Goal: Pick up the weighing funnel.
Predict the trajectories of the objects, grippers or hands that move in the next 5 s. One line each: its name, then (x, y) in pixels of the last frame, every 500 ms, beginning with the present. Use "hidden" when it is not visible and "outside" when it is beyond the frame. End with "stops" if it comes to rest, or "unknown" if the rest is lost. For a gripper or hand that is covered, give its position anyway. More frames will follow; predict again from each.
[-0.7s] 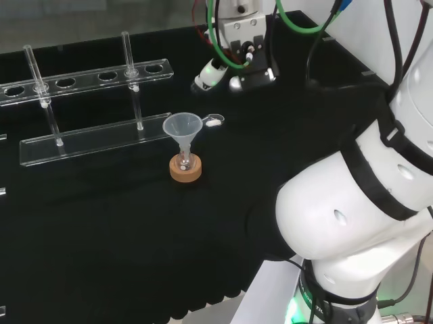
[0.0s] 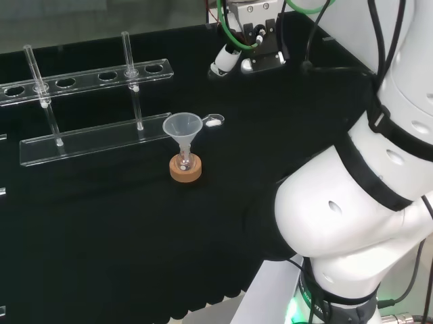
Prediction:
robot's hand: (218, 51) (225, 66) (219, 85) (218, 104) (217, 113) (218, 114) (219, 118) (218, 118) (213, 121) stops

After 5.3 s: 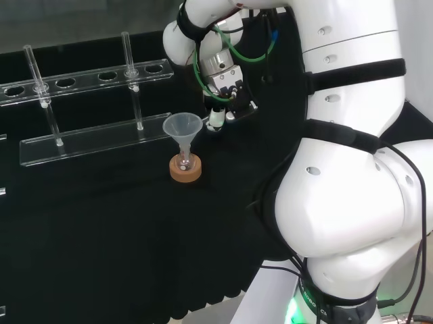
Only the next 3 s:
glass weighing funnel with white powder: (209, 120) (209, 121) (208, 122) (208, 120) (211, 113) (217, 100) (222, 91)
robot's hand: (214, 123) (214, 123) (215, 125) (216, 124) (219, 115) (228, 102) (237, 89)

